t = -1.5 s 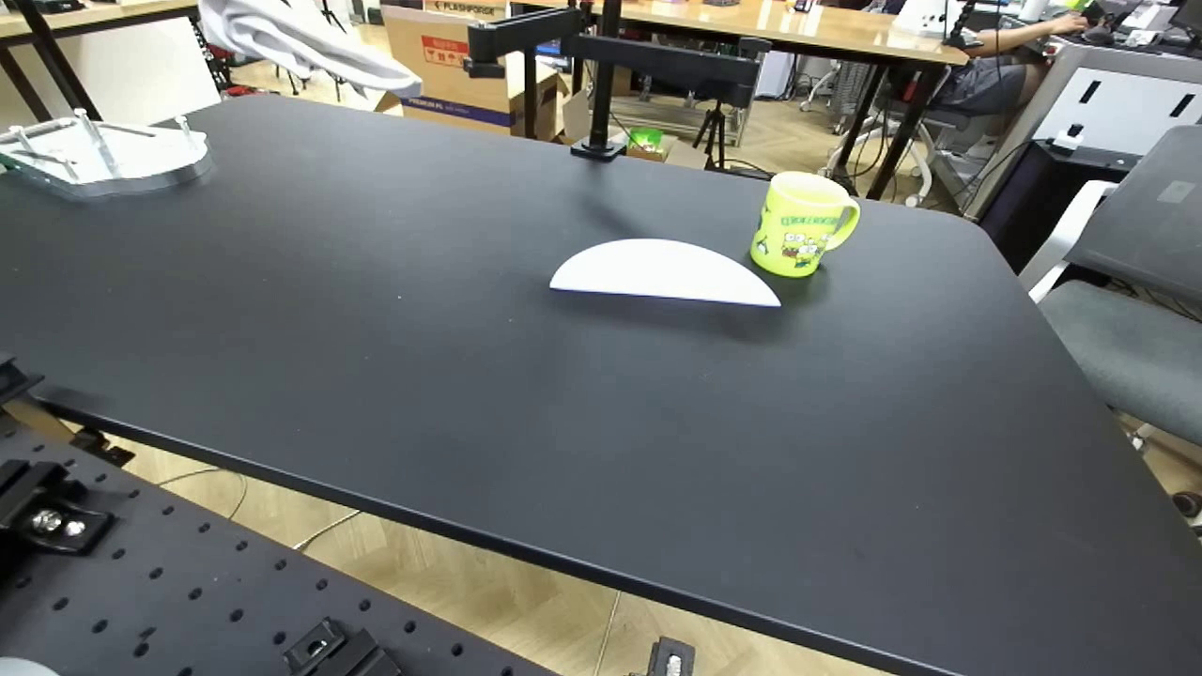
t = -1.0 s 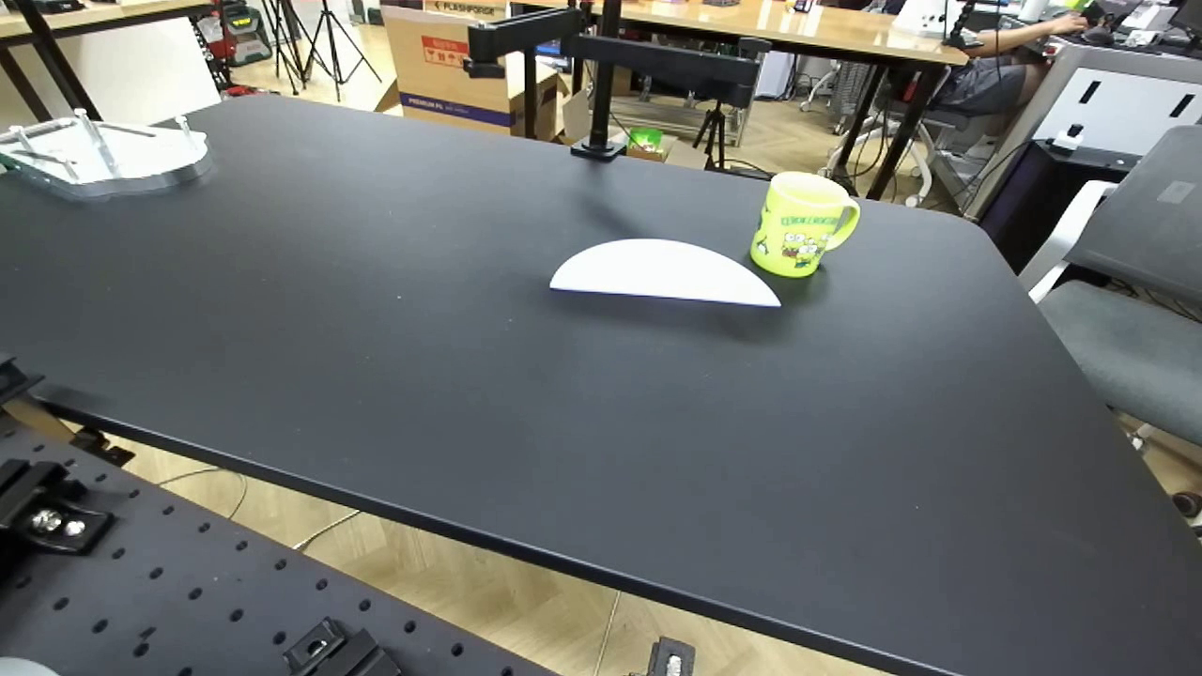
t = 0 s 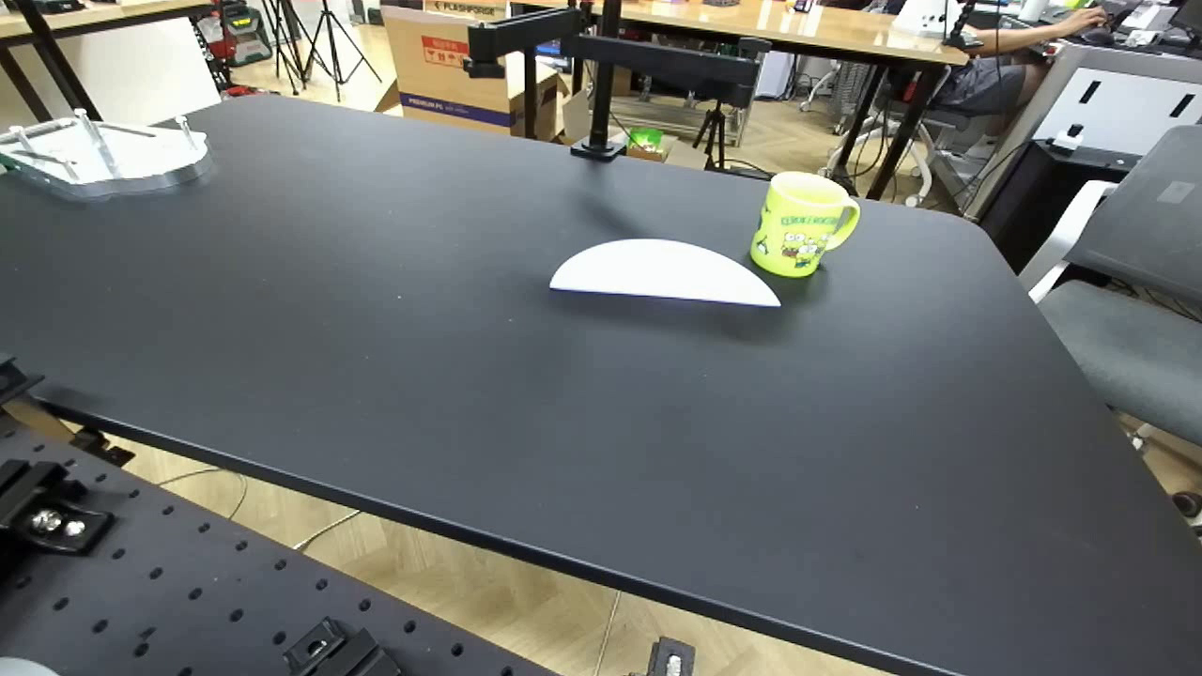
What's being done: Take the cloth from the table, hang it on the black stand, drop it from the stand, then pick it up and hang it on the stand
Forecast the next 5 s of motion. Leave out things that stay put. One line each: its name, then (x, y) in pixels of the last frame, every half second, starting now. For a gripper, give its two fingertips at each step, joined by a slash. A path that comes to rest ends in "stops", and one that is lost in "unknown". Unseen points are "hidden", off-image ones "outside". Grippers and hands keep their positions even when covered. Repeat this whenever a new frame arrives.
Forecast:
white cloth: hidden hidden (498, 15) (485, 39) (493, 182) (499, 206) (504, 211) stops
gripper: outside outside (476, 4)/(469, 7) outside/(439, 15) outside/(412, 2) outside/(399, 24) (446, 74)/(375, 97) (446, 113)/(381, 129) (433, 121)/(379, 127) (413, 148)/(371, 142) (418, 148)/(376, 141)

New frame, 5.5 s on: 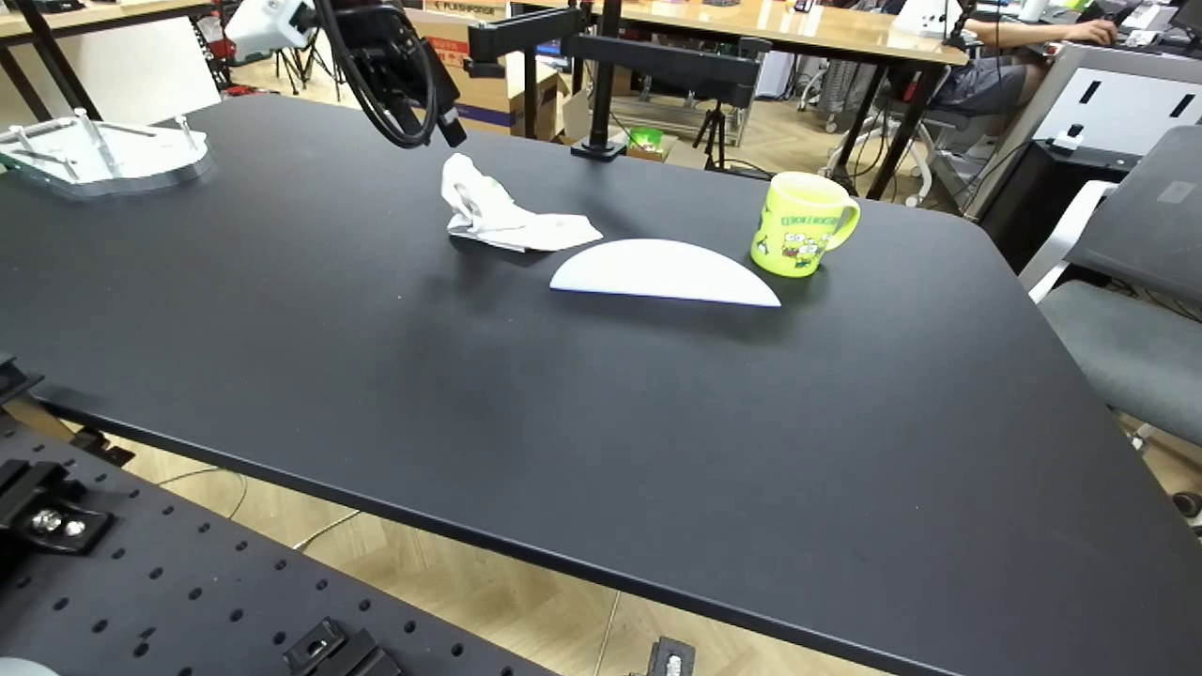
white cloth: (507, 214) (507, 215) (507, 215) (505, 216) (475, 199) (429, 112) (434, 29) (453, 19) (472, 10) (490, 10) (503, 23)
gripper: (457, 143)/(416, 136) (477, 161)/(439, 153) (469, 184)/(441, 175) (446, 187)/(436, 184) (414, 160)/(412, 160) outside outside outside outside outside outside

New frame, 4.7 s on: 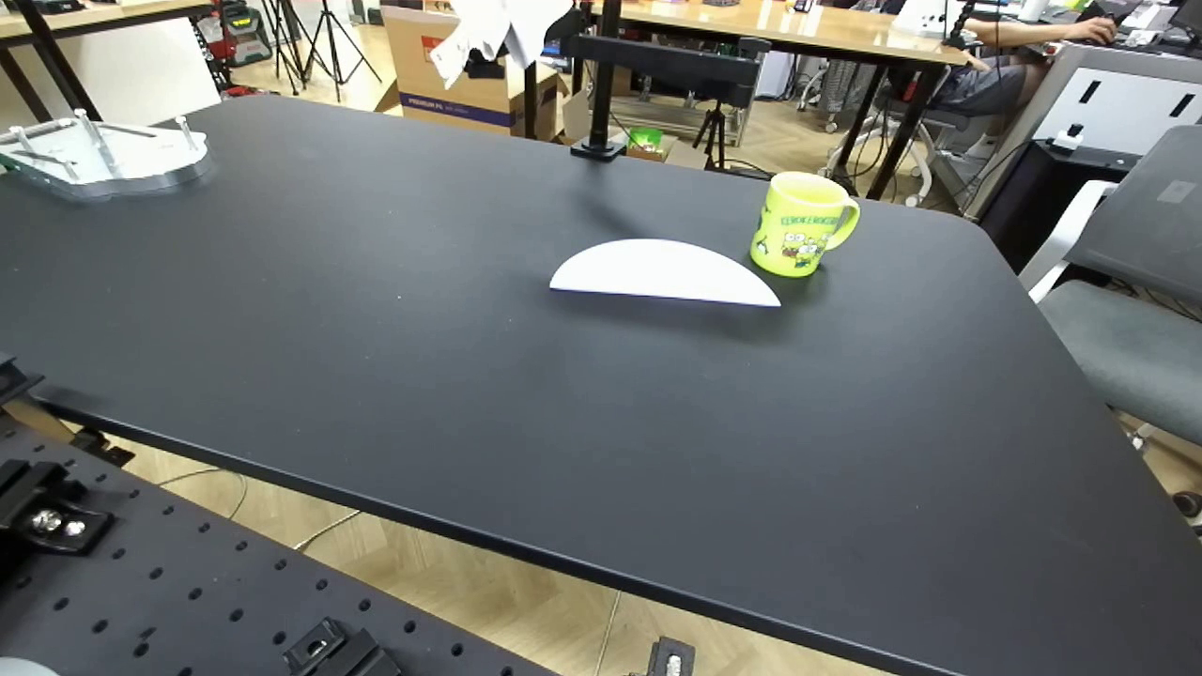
white cloth: (498, 19) (506, 26) (483, 15) (461, 26) (439, 38) (466, 38) (464, 40) (469, 41) stops

